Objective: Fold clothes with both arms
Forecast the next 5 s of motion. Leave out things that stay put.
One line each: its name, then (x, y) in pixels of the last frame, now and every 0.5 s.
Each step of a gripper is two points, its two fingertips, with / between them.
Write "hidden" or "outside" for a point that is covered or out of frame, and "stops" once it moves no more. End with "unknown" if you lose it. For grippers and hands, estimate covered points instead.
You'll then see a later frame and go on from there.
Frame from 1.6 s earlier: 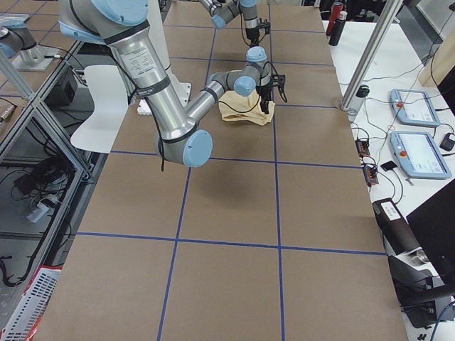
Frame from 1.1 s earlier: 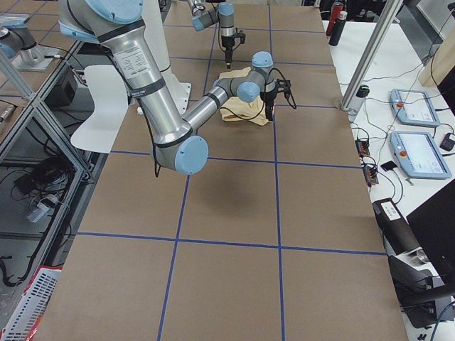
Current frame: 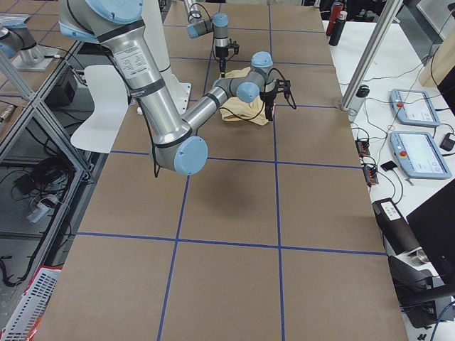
pale yellow shirt: (244, 96) (243, 95) (247, 92) (260, 87) (273, 82) (280, 79) stops
robot's left gripper: (224, 77)/(223, 79) (224, 74)/(224, 74) (241, 65)/(241, 65) (275, 66)/(275, 66) (298, 63)/(298, 63) (309, 51)/(307, 56) (306, 42)/(301, 51) (301, 43)/(297, 51) stops
robot's right gripper: (272, 107)/(271, 120) (272, 107)/(270, 120) (271, 107)/(270, 120) (271, 106)/(270, 120) (271, 106)/(270, 119) (271, 104)/(270, 118) (273, 94)/(270, 106) (273, 88)/(269, 98) (271, 91)/(269, 97) (269, 92)/(267, 98) (268, 94)/(267, 99)

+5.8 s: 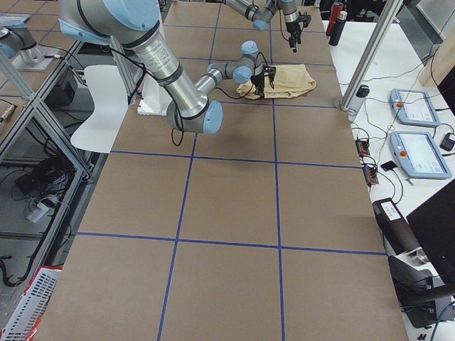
pale yellow shirt: (278, 81) (266, 90) (256, 97) stops
robot's right gripper: (264, 96)/(264, 97) (246, 104)/(246, 104) (236, 109)/(236, 109) (241, 98)/(239, 105) (247, 88)/(244, 97) (244, 93)/(242, 97) (242, 95)/(241, 98) (241, 97)/(241, 97) (236, 105)/(236, 105) (237, 111)/(237, 111) (243, 112)/(243, 112)

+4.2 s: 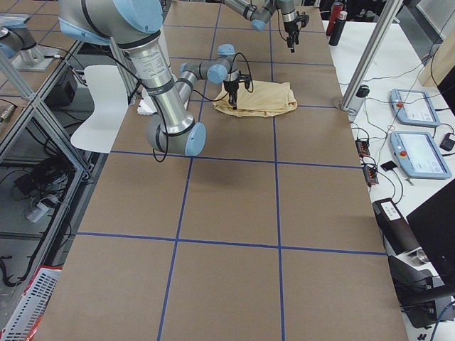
robot's left gripper: (297, 45)/(293, 53) (297, 46)/(292, 53) (297, 46)/(292, 53) (295, 46)/(291, 53) (269, 53)/(265, 57) (241, 69)/(240, 74) (229, 77)/(229, 81) (227, 81)/(227, 83) (226, 81)/(227, 83) (226, 81)/(226, 81) (225, 80)/(225, 80)
robot's right gripper: (235, 109)/(235, 109) (240, 112)/(240, 112) (245, 110)/(245, 113) (250, 102)/(249, 112) (246, 100)/(244, 112) (243, 100)/(241, 112) (243, 100)/(241, 112) (243, 100)/(241, 112) (242, 100)/(241, 112) (240, 101)/(237, 113) (240, 102)/(236, 113)

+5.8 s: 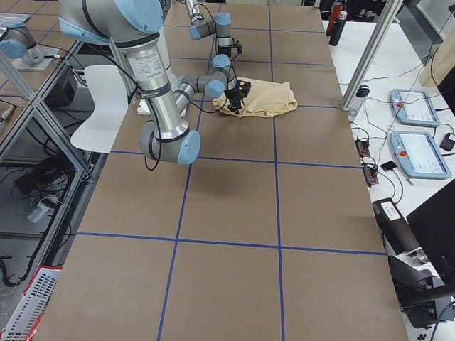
pale yellow shirt: (255, 97) (255, 97) (255, 97) (252, 96) (249, 95) (246, 95) stops
robot's left gripper: (225, 80)/(225, 80) (225, 80)/(225, 80) (225, 80)/(225, 80) (222, 76)/(222, 76) (213, 69)/(213, 69) stops
robot's right gripper: (240, 108)/(238, 115) (239, 110)/(238, 113) (238, 111)/(237, 112) (232, 107)/(232, 107) (218, 102)/(218, 102) (228, 107)/(228, 108) (234, 107)/(233, 115) (232, 106)/(230, 117) (230, 109)/(229, 118) (230, 111)/(229, 117) (229, 113)/(229, 114)

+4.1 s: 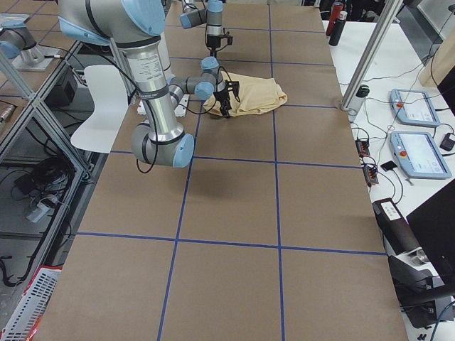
pale yellow shirt: (245, 95) (245, 96) (245, 96) (241, 97) (236, 97) (233, 98) (238, 100) (244, 102) (248, 103) (253, 103) (256, 104)
robot's left gripper: (213, 72)/(213, 72) (213, 72)/(213, 72) (213, 72)/(213, 72) (213, 72)/(213, 72) (212, 71)/(212, 71) (209, 69)/(209, 69) (217, 67)/(217, 67) (233, 65)/(233, 65) (249, 71)/(249, 71) (260, 78)/(260, 78) (268, 77)/(268, 79)
robot's right gripper: (230, 109)/(229, 118) (230, 111)/(229, 117) (229, 113)/(229, 114) (228, 109)/(228, 110) (213, 104)/(213, 105) (209, 104)/(209, 105) (221, 105)/(221, 105) (234, 104)/(234, 104) (246, 107)/(246, 107) (255, 113)/(255, 114) (263, 112)/(262, 117)

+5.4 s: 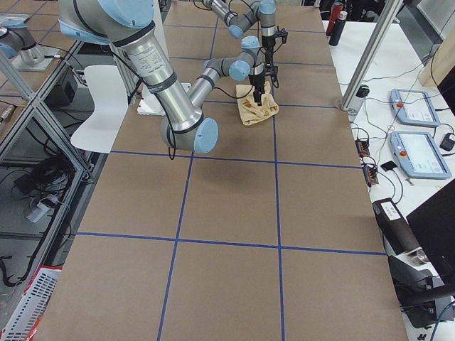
robot's left gripper: (271, 65)/(269, 71) (271, 60)/(268, 67) (271, 60)/(268, 67) (271, 60)/(268, 67) (270, 60)/(268, 67) (270, 60)/(268, 67) (270, 60)/(268, 66) (270, 56)/(267, 62) (270, 37)/(265, 45) (275, 13)/(269, 21) outside/(263, 4)
robot's right gripper: (263, 96)/(261, 107) (248, 92)/(244, 102) (243, 94)/(241, 102) (247, 98)/(247, 102) (257, 100)/(257, 100) (276, 105)/(276, 107) (283, 100)/(285, 109) (283, 98)/(284, 109) (280, 115)/(284, 128) (272, 152)/(279, 168) (244, 203)/(250, 225)

